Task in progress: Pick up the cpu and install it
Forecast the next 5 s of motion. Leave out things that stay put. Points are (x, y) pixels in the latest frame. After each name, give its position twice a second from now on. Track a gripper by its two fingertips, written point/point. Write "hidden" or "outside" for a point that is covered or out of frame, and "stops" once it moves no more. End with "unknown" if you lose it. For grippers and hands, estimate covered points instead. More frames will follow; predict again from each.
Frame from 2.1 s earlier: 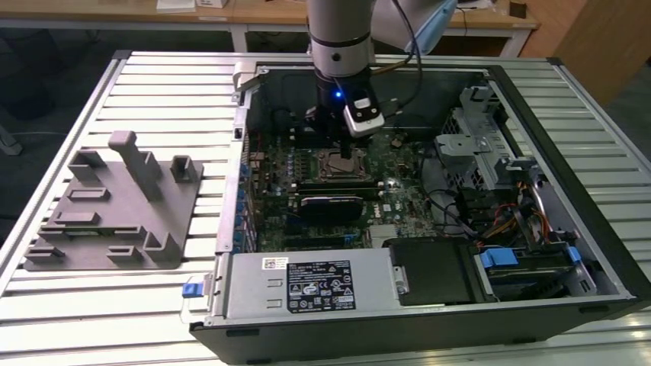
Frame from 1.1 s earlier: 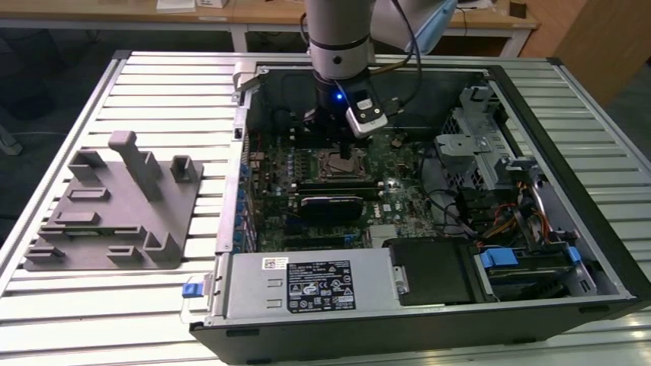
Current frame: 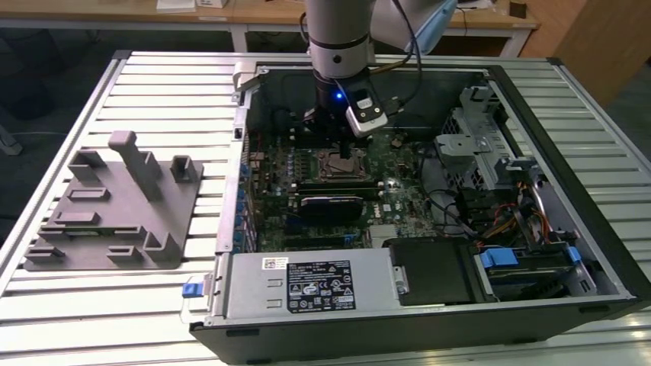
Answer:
gripper: (344, 155)/(344, 155) (344, 155)/(344, 155) (344, 154)/(344, 154) (345, 152)/(344, 152) (345, 152)/(344, 152) (345, 154)/(345, 154) (346, 158)/(345, 158) (346, 162)/(346, 162) (347, 167)/(346, 167) stops

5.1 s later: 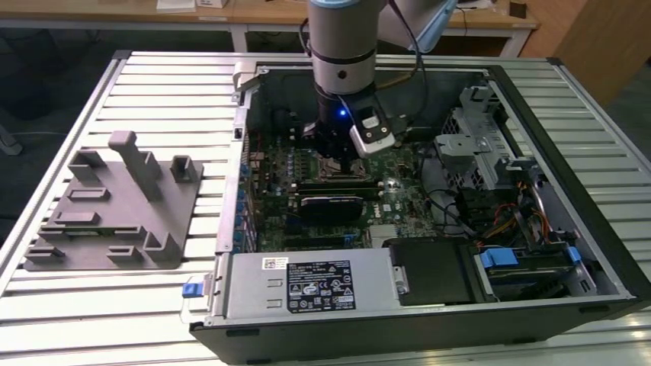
gripper: (345, 171)/(344, 171) (342, 172)/(341, 172) (342, 172)/(341, 172) (339, 173)/(339, 173) (336, 174)/(335, 174) (334, 175)/(333, 175) (331, 175)/(331, 175) (329, 176)/(328, 176) (326, 178)/(326, 178) stops

